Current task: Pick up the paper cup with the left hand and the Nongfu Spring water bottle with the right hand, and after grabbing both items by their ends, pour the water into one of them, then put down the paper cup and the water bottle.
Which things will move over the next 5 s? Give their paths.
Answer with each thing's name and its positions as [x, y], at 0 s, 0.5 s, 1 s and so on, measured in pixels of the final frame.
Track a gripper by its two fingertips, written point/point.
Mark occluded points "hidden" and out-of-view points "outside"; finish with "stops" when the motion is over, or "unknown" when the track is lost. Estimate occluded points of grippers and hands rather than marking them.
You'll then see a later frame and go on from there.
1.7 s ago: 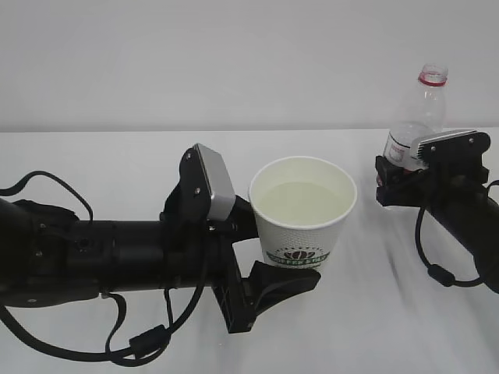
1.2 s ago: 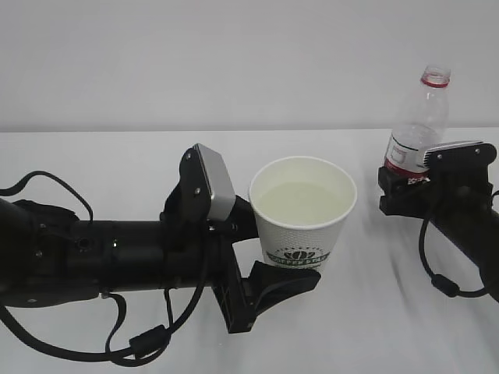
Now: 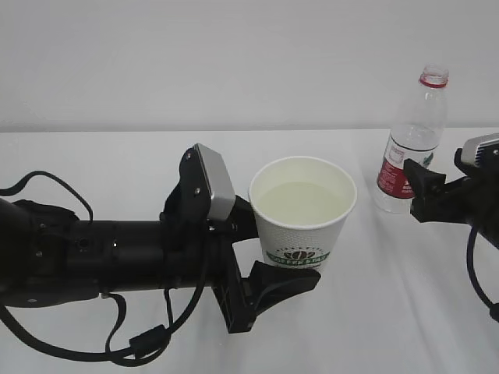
white paper cup with green logo: [301, 216] [295, 208] [286, 198] [238, 159] [182, 133] [131, 117] [100, 111] [91, 121] [92, 137] [96, 149] [101, 160]
robot's left gripper: [290, 231]/[312, 275] [290, 231]/[312, 275] [275, 216]/[301, 254] [230, 180]/[258, 204] [178, 155]/[208, 172] [128, 140]/[160, 150] [92, 132]/[126, 137] [91, 145]/[125, 150] [88, 169]/[121, 172] [95, 177]/[128, 180] [93, 182]/[129, 186]
robot's right gripper: [411, 168]/[456, 159] [424, 175]/[471, 164] [424, 175]/[471, 165] [424, 175]/[471, 165] [424, 175]/[471, 165] [424, 175]/[471, 165] [424, 175]/[471, 165] [423, 175]/[469, 165] [419, 176]/[465, 165] stops

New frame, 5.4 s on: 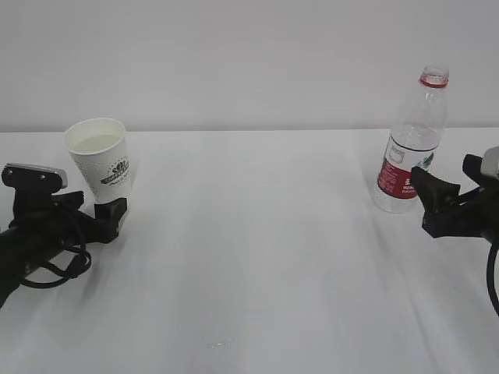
robot's left gripper: [85, 198]/[122, 203] [66, 191]/[105, 197] [29, 160]/[74, 168] outside/[28, 124] outside outside outside outside outside stops
robot's right gripper: [418, 176]/[464, 165] [428, 171]/[475, 160] [449, 144]/outside [474, 131]/outside outside outside outside outside outside outside outside

